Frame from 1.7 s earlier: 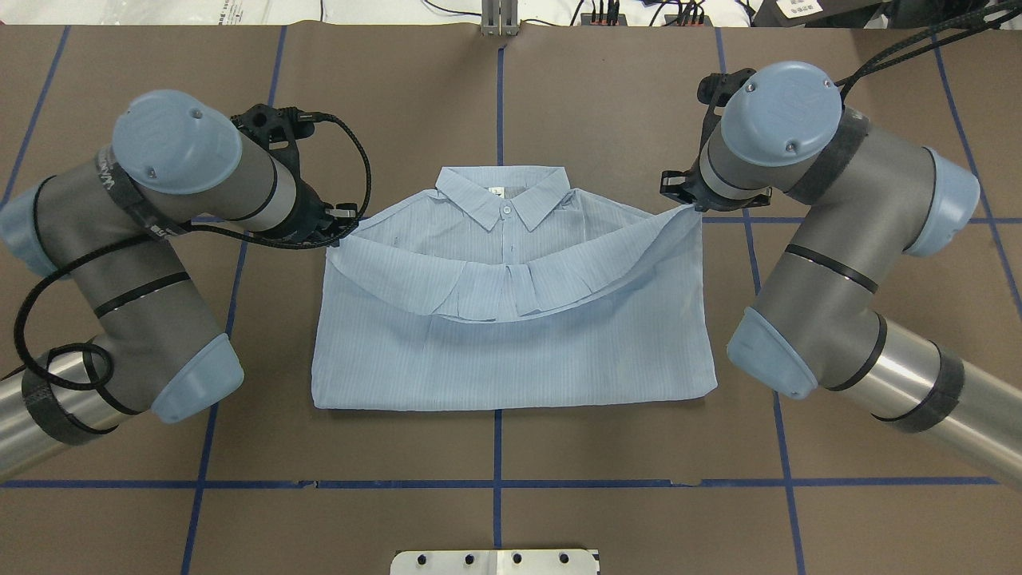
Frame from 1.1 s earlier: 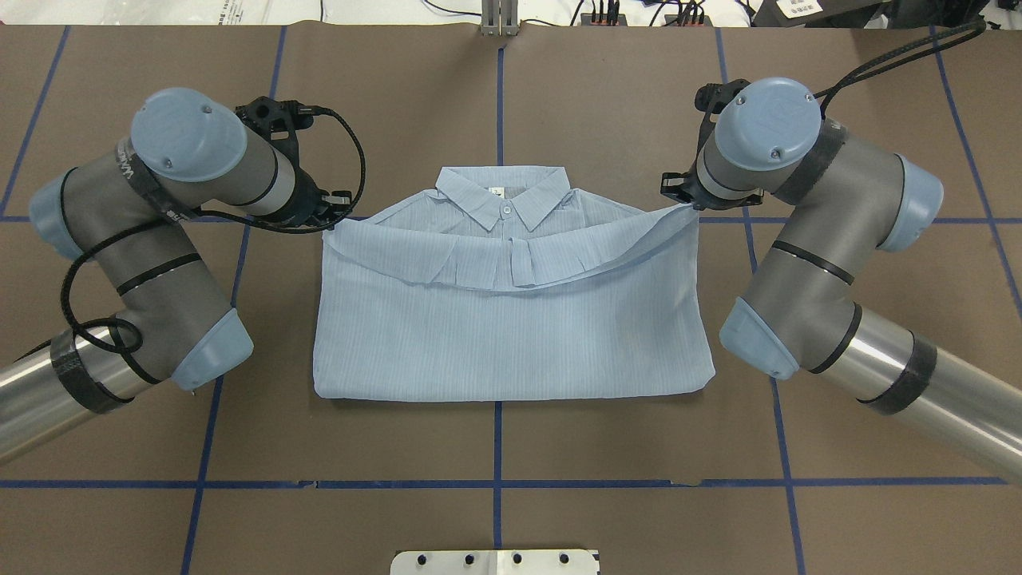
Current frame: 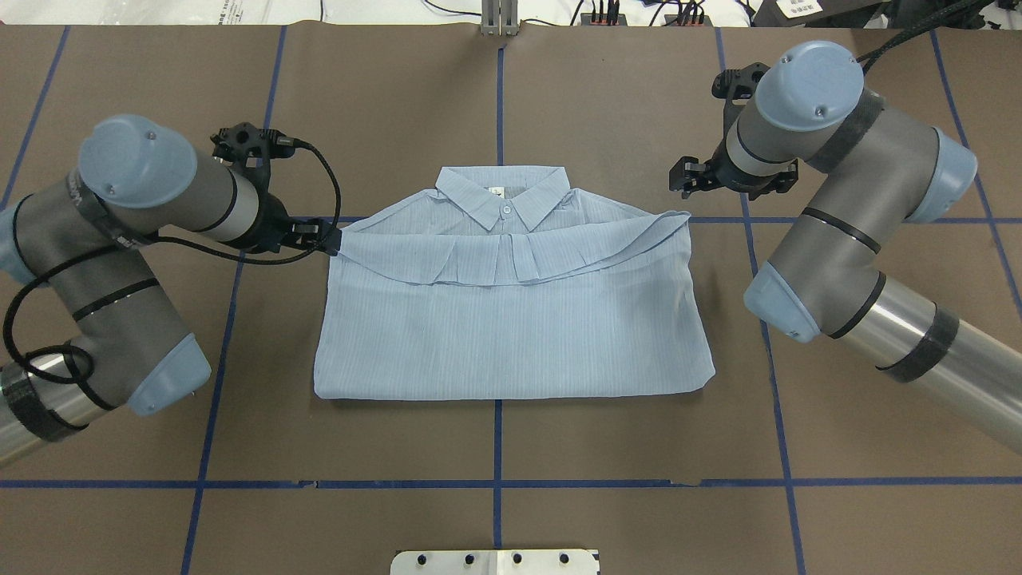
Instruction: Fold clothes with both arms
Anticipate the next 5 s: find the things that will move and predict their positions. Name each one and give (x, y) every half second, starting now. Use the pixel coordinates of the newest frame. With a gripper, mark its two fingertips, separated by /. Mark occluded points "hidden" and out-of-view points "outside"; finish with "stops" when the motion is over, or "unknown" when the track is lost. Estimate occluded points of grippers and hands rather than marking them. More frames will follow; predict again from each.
light blue collared shirt: (513, 297) (513, 297) (513, 297) (513, 297) (496, 301) (457, 300) (412, 272) (390, 241) (383, 228) stops
robot's left gripper: (285, 248)/(334, 252) (297, 343)/(355, 345) (307, 371)/(359, 373) (329, 380)/(350, 381) (321, 383)/(322, 383) (241, 301)/(241, 301) (245, 168)/(246, 168) (262, 70)/(264, 70) (216, 63)/(264, 76) stops
robot's right gripper: (686, 193)/(747, 194) (685, 192)/(747, 193) (684, 192)/(746, 193) (683, 192)/(745, 193) (683, 194)/(744, 195) (677, 195)/(738, 196) (652, 191)/(713, 194) (607, 193)/(668, 201) (534, 192)/(590, 210) (501, 204)/(547, 229) (500, 215)/(536, 236)

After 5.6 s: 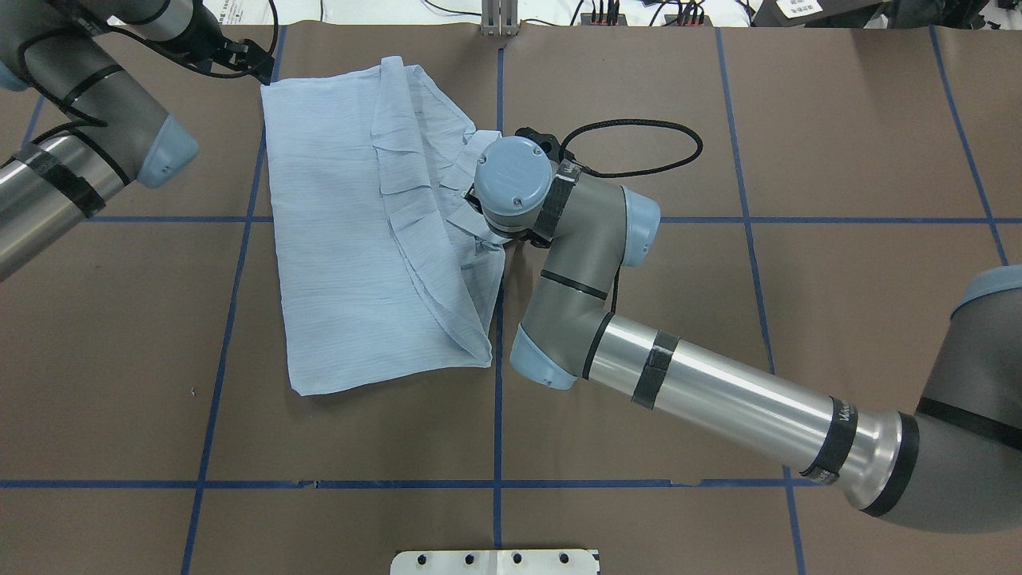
light blue collared shirt: (383, 228) (416, 244) (449, 260) (478, 273) (484, 275) stops
robot's left gripper: (213, 67)/(268, 80) (216, 68)/(271, 79) (225, 85)/(279, 95) (231, 97)/(285, 107) (227, 101)/(282, 111) (221, 109)/(275, 118) (214, 115)/(268, 124) stops
robot's right gripper: (499, 220)/(522, 234) (506, 227)/(508, 228) (560, 263)/(562, 264) (613, 298)/(614, 299) (609, 292)/(636, 300) (541, 309)/(603, 311) (516, 370)/(576, 353) (520, 381)/(574, 355) (522, 395)/(575, 366) (526, 402)/(579, 373) (534, 402)/(586, 373)

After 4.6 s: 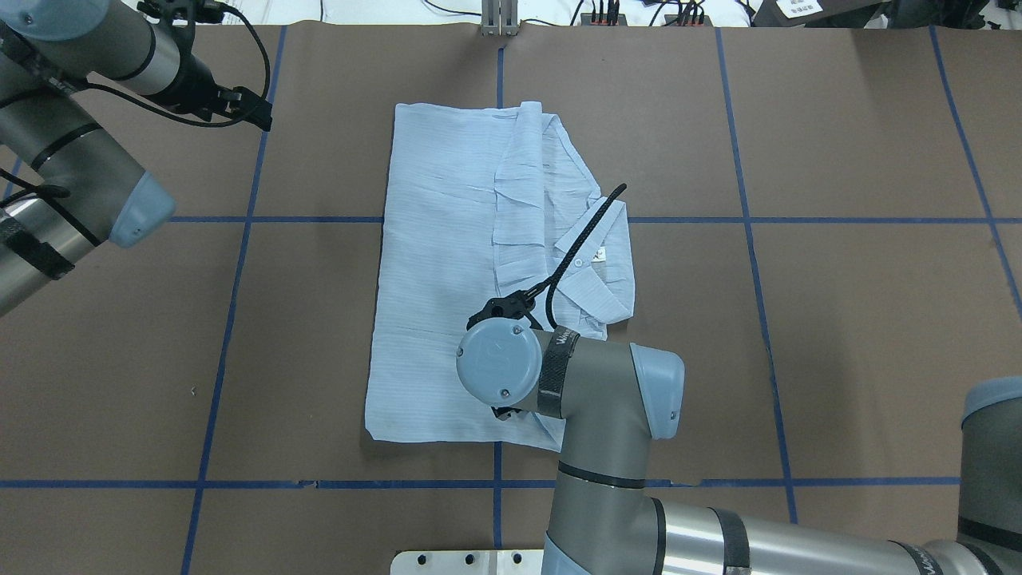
robot's right gripper: (528, 402)/(580, 373) (537, 402)/(588, 372) (582, 395)/(633, 362) (639, 389)/(689, 352) (582, 364)/(635, 332) (544, 353)/(596, 324) (553, 358)/(604, 328) (566, 356)/(617, 326) (635, 330)/(684, 296) (652, 324)/(704, 290) (564, 296)/(618, 271)

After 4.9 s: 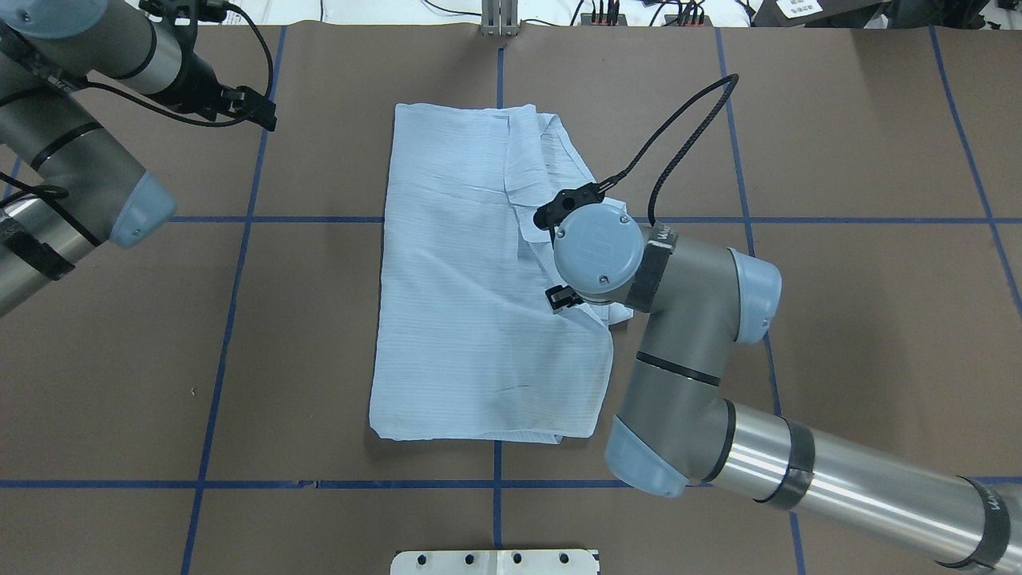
robot's left gripper: (219, 115)/(273, 125) (218, 116)/(272, 126) (218, 117)/(272, 127) (223, 121)/(277, 130) (231, 130)/(284, 138) (232, 132)/(285, 140) (232, 133)/(285, 142) stops
robot's right gripper: (579, 300)/(633, 273) (550, 298)/(603, 274) (560, 308)/(611, 283) (593, 280)/(643, 251) (672, 270)/(725, 239) (622, 247)/(679, 220) (542, 244)/(596, 220) (533, 250)/(583, 225) (535, 241)/(583, 214) (546, 234)/(593, 205) (582, 214)/(628, 182)

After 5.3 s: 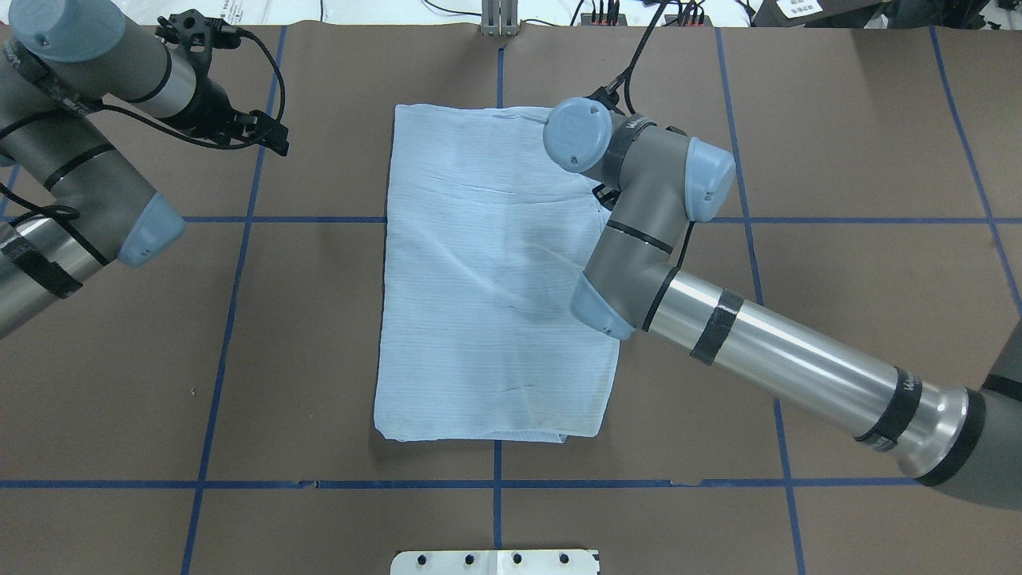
robot's left gripper: (232, 142)/(285, 150) (235, 140)/(287, 148) (256, 172)/(308, 178) (281, 235)/(335, 237) (296, 295)/(351, 293) (318, 332)/(374, 328) (328, 359)/(386, 354) (347, 401)/(405, 397) (362, 403)/(409, 400) (377, 402)/(412, 399) (378, 403)/(412, 400)
robot's right gripper: (635, 194)/(679, 159) (656, 168)/(704, 133) (649, 190)/(709, 170) (662, 234)/(724, 237) (661, 251)/(721, 263) (661, 255)/(721, 269) (662, 256)/(721, 270) (662, 257)/(721, 270) (660, 259)/(720, 272) (659, 261)/(719, 274) (656, 265)/(716, 279)

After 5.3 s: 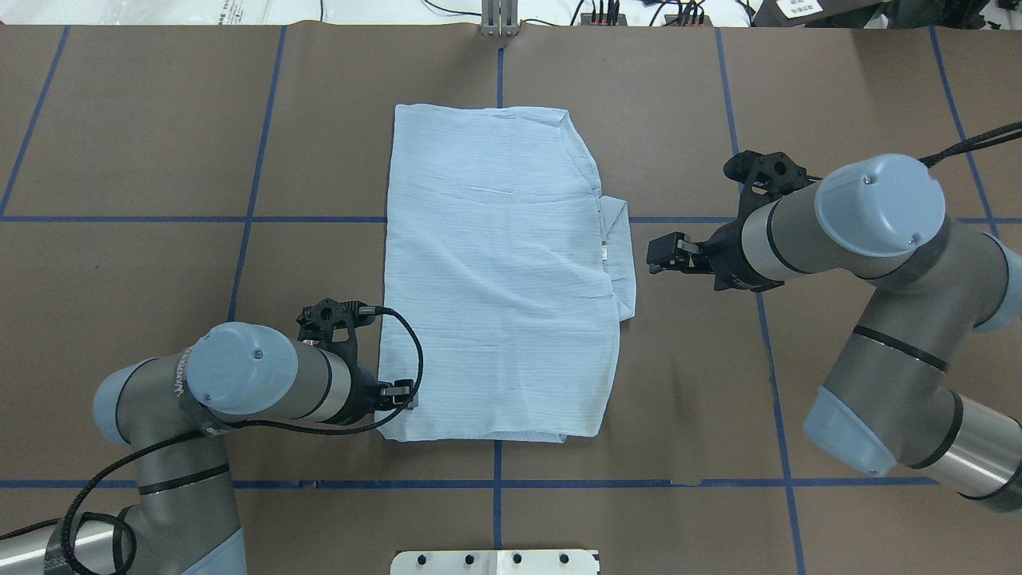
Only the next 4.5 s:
robot's left gripper: (377, 403)/(411, 401) (378, 406)/(410, 403) (383, 419)/(411, 417) (399, 420)/(400, 420) stops
robot's right gripper: (654, 267)/(713, 282) (650, 278)/(709, 296) (647, 292)/(706, 311) (618, 339)/(674, 370) (573, 397)/(618, 441) (548, 403)/(587, 451) (541, 399)/(579, 446) (540, 404)/(578, 451) (540, 406)/(576, 451) (544, 414)/(560, 435)

